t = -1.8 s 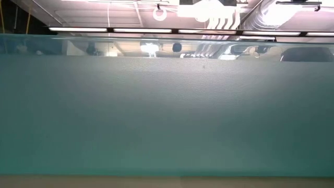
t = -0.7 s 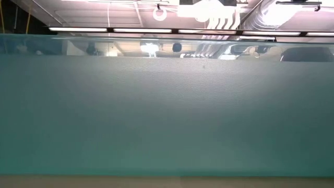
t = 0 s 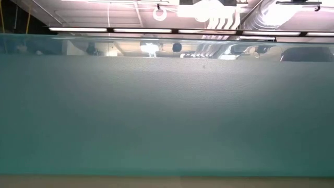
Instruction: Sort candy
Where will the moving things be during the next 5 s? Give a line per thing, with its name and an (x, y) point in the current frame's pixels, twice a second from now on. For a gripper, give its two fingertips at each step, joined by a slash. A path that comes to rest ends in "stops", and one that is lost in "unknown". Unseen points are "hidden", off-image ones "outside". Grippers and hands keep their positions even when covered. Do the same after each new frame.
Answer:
robot's left gripper: outside outside outside outside (93, 55)/(93, 55) (75, 103)/(75, 103) (73, 115)/(74, 115) (78, 96)/(85, 95) (114, 28)/(120, 16) outside outside
robot's right gripper: outside outside outside outside (218, 9)/(222, 14) (221, 11)/(225, 17) (221, 11)/(225, 17) (223, 11)/(226, 17) outside outside outside

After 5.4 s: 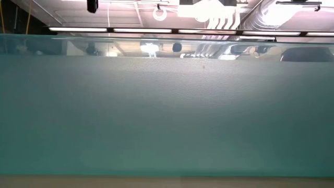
robot's left gripper: outside outside outside outside outside outside outside outside outside outside (100, 55)/(100, 55)
robot's right gripper: outside outside outside outside outside outside outside outside outside outside (227, 16)/(228, 21)

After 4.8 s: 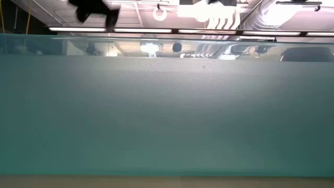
robot's left gripper: (116, 16)/(116, 16) (81, 96)/(81, 96) (84, 90)/(88, 87) (118, 42)/(125, 27) (129, 22)/(134, 6) (130, 24)/(135, 9) outside (126, 7)/outside (143, 3)/outside outside outside
robot's right gripper: outside/(207, 2) (249, 34)/(250, 39) (271, 18)/(270, 29) outside outside outside outside outside outside outside outside

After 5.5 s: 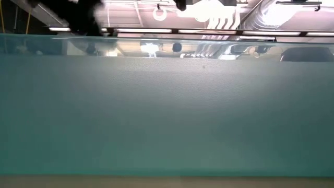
robot's left gripper: (115, 47)/(115, 47) (71, 96)/(71, 96) (74, 87)/(78, 86) (120, 20)/(126, 4) (119, 1)/outside (119, 1)/outside outside outside outside (140, 14)/(141, 13) (144, 10)/(148, 9)
robot's right gripper: outside outside/(183, 10) outside/(244, 9) outside outside outside outside outside outside (174, 15)/(174, 15) (162, 14)/(162, 14)

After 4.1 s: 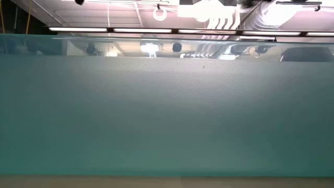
small wrapped candy: hidden hidden (159, 14) (146, 17) (118, 32) hidden hidden hidden hidden hidden hidden
robot's left gripper: outside (143, 12)/(146, 11) (144, 10)/(148, 9) (149, 4)/(149, 4) (110, 23)/(110, 23) (61, 82)/(61, 82) (66, 75)/(71, 70) (9, 30)/(15, 13) outside outside outside
robot's right gripper: (251, 4)/(251, 4) (170, 19)/(170, 19) (161, 13)/(161, 13) (159, 10)/(160, 11) (185, 14)/(192, 24) (203, 30)/(212, 39) (205, 31)/(212, 39) (208, 29)/(214, 39) stops

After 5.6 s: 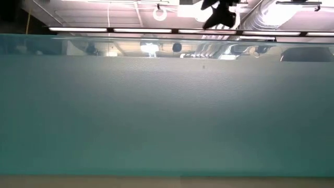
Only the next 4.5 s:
robot's left gripper: (14, 31)/(14, 31) (86, 52)/(86, 52) (89, 92)/(89, 92) (81, 108)/(81, 108) (81, 98)/(88, 98) (56, 51)/(64, 35) outside outside outside (66, 20)/(66, 20)
robot's right gripper: (202, 14)/(206, 29) (195, 0)/(198, 20) (193, 5)/(198, 23) (193, 6)/(198, 24) (193, 6)/(198, 24) (197, 7)/(201, 25) (199, 8)/(202, 26) (199, 9)/(202, 26) (200, 11)/(204, 28) (201, 12)/(206, 29)

